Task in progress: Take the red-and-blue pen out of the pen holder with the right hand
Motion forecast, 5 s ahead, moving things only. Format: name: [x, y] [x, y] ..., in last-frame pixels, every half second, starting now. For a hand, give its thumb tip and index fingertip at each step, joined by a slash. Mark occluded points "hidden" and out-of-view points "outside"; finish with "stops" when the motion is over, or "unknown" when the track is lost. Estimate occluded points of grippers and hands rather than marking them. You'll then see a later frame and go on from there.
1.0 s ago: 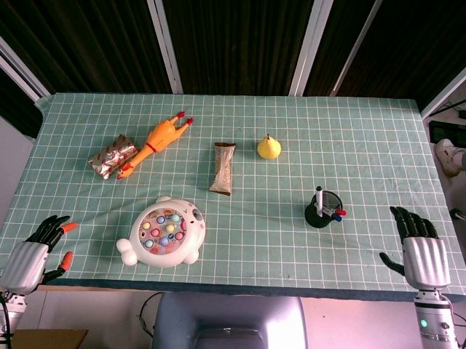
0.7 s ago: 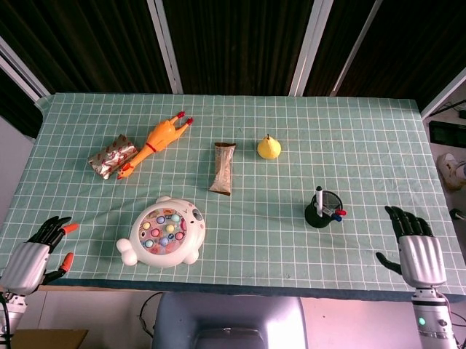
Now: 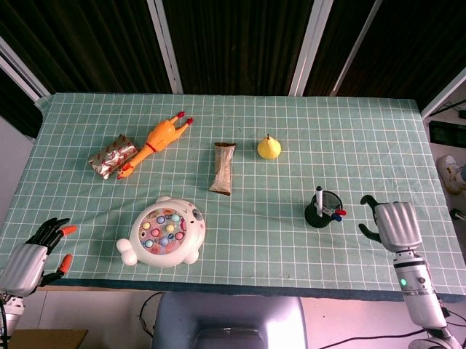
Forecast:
marker with red cap: [331, 211] [328, 211] [328, 211] [327, 211] [326, 208] [322, 204] [297, 193] [295, 187] [291, 185] [283, 178] [283, 178]
right robot hand: [360, 225]/[361, 203] [343, 215]/[341, 205] [339, 219]/[336, 209] [331, 217]/[330, 209] [330, 214]/[327, 206] [323, 206]/[318, 198] [292, 197]/[289, 189] [288, 194]/[285, 188] [294, 194]/[288, 177] [304, 190]/[299, 172] [362, 231]/[363, 197]

